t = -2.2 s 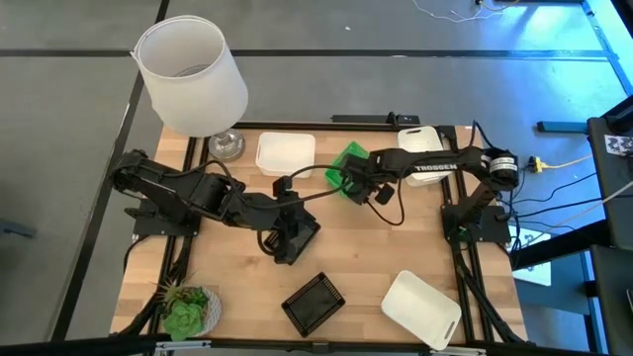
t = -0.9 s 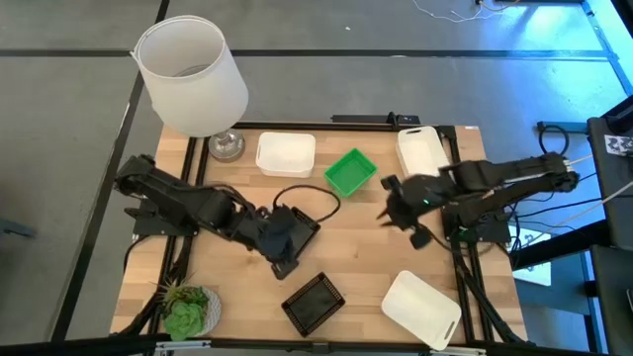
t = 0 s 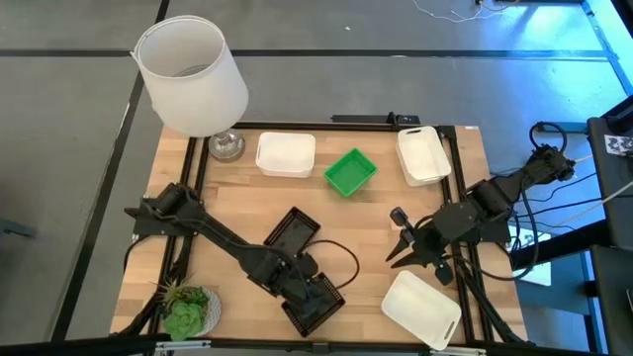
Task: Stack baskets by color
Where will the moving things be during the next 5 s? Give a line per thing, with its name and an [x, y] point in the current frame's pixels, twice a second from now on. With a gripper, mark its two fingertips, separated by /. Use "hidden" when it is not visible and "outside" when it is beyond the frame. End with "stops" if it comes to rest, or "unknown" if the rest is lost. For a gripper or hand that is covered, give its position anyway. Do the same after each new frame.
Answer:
robot's left gripper: [303, 285]/[305, 289] [306, 282]/[308, 286] [307, 282]/[308, 285] [311, 284]/[313, 287] [312, 287]/[314, 291] [302, 285]/[303, 288] [292, 281]/[294, 284] stops

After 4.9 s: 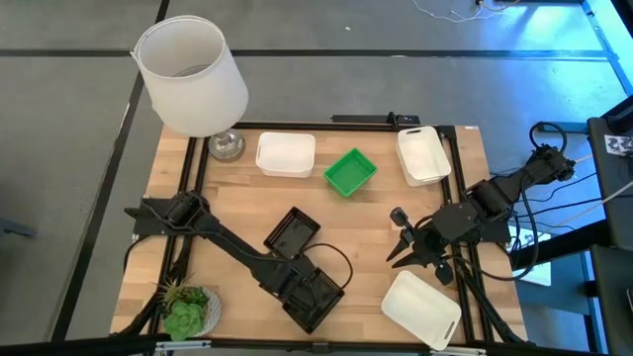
black mesh basket: [314, 301] [314, 301] [314, 301] [314, 301] [312, 301] [310, 303] [307, 299] [300, 291] [297, 270] [295, 250] [295, 238]
robot's left gripper: [292, 282]/[293, 283] [287, 285]/[289, 288] [288, 280]/[291, 285] [299, 285]/[302, 290] [303, 284]/[305, 289] [304, 282]/[307, 288] [304, 285]/[305, 286] [296, 274]/[296, 274] [288, 227]/[288, 227] [287, 218]/[287, 218] [287, 224]/[287, 224]

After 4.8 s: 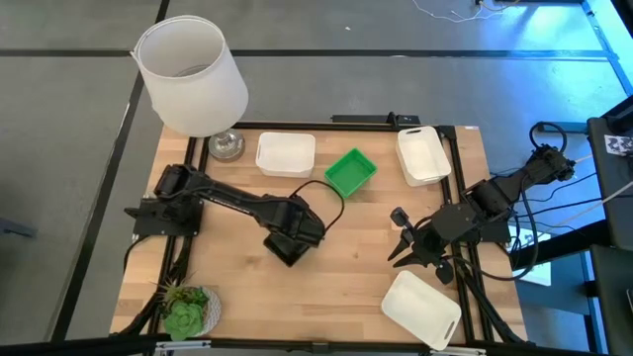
black mesh basket: [294, 237] [296, 240] [298, 242] [299, 243] [300, 244] [301, 244] [301, 244] [301, 244] [301, 244] [300, 245] [289, 250]
black mesh basket: [292, 234] [295, 238] [298, 241] [299, 242] [300, 244] [301, 244] [301, 244] [301, 244] [301, 244] [300, 245] [289, 250]
robot's left gripper: [285, 222]/[285, 222] [288, 227]/[289, 228] [288, 226]/[291, 229] [294, 219]/[297, 222] [293, 221]/[294, 221] [298, 218]/[298, 218] [297, 223]/[297, 223] [301, 238]/[301, 238] [296, 268]/[296, 268] [287, 284]/[287, 284] [287, 285]/[287, 285]
robot's right gripper: [393, 266]/[389, 261] [393, 266]/[389, 261] [393, 266]/[389, 261] [393, 266]/[389, 261] [393, 266]/[389, 261] [393, 266]/[389, 260] [393, 266]/[389, 260] [377, 259]/[374, 253] [344, 253]/[343, 248] [335, 234]/[336, 229] [313, 255]/[313, 250]

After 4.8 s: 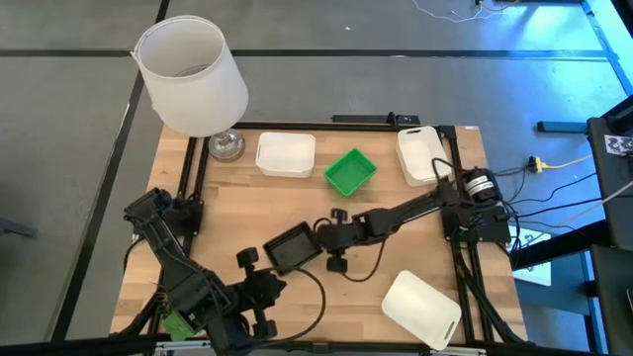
black mesh basket: [293, 248] [284, 252] stops
black mesh basket: [293, 248] [284, 252] stops
white basket with handle slots: [421, 310] [421, 310] [421, 310] [421, 310] [421, 310] [421, 310] [421, 310] [420, 309] [418, 305] [404, 278] [383, 245]
robot's left gripper: [287, 285]/[287, 285] [286, 285]/[286, 285] [285, 281]/[285, 281] [286, 279]/[286, 279] [291, 269]/[291, 270] [290, 268]/[290, 268] [290, 268]/[290, 268] [290, 268]/[290, 268] [289, 270]/[289, 270] [292, 258]/[292, 258] [285, 245]/[285, 245]
robot's right gripper: [323, 245]/[323, 240] [317, 257]/[316, 252] [362, 270]/[360, 264] [373, 279]/[373, 278] [380, 279]/[376, 272] [396, 288]/[387, 278] [399, 285]/[391, 275] [399, 282]/[391, 274] [395, 271]/[395, 271] [387, 241]/[387, 241] [362, 208]/[362, 208]

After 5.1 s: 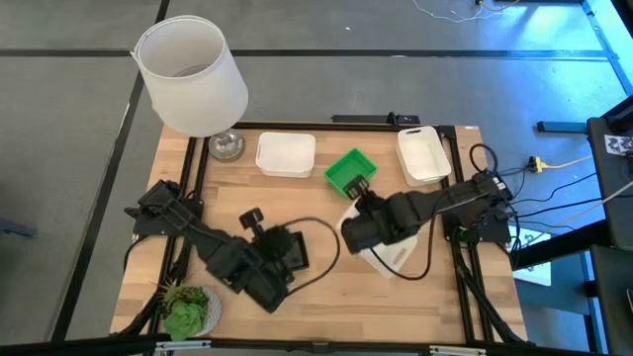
white basket with handle slots: [378, 237] [387, 233] [395, 237] [396, 237] [397, 237] [397, 237] [397, 237] [397, 235] [381, 221] [351, 202] [318, 186]
white plastic basket: [286, 154] [286, 154] [286, 154] [286, 154] [286, 154] [286, 158] [290, 177] [292, 188] stops
robot's left gripper: [286, 236]/[286, 236] [293, 190]/[293, 190] [292, 156]/[292, 156] [305, 148]/[305, 148] [299, 154]/[299, 154] [293, 169]/[293, 169] [299, 192]/[299, 192] [302, 201]/[302, 201] [298, 186]/[298, 186] [294, 209]/[294, 209] [279, 226]/[279, 226]
robot's right gripper: [361, 202]/[361, 202] [371, 194]/[371, 194] [383, 197]/[383, 197] [384, 195]/[384, 195] [384, 195]/[384, 195] [384, 195]/[384, 195] [384, 195]/[384, 195] [384, 195]/[384, 195] [375, 186]/[375, 186] [326, 167]/[326, 167] [292, 159]/[292, 159]

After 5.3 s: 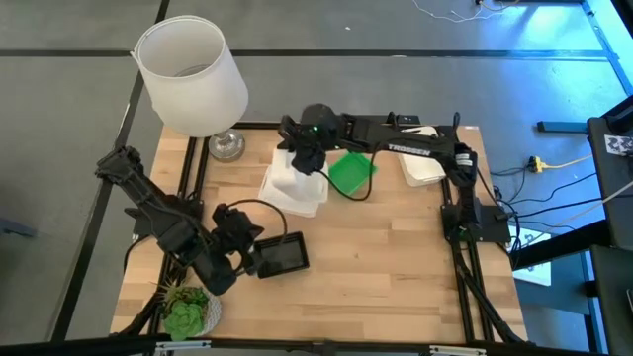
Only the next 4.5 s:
white basket with handle slots: [300, 176] [311, 187] [328, 199] [345, 210] [356, 217] [362, 222] stops
white plastic basket: [292, 191] [299, 194] [318, 204] [336, 214] [349, 220] [358, 224] [359, 224] stops
robot's right gripper: [279, 147]/[279, 147] [289, 159]/[289, 159] [300, 167]/[300, 167] [321, 183]/[321, 183] [330, 200]/[330, 200] [334, 201]/[334, 201] [336, 201]/[336, 201] [338, 197]/[338, 197] [340, 197]/[340, 197] [346, 200]/[346, 200]

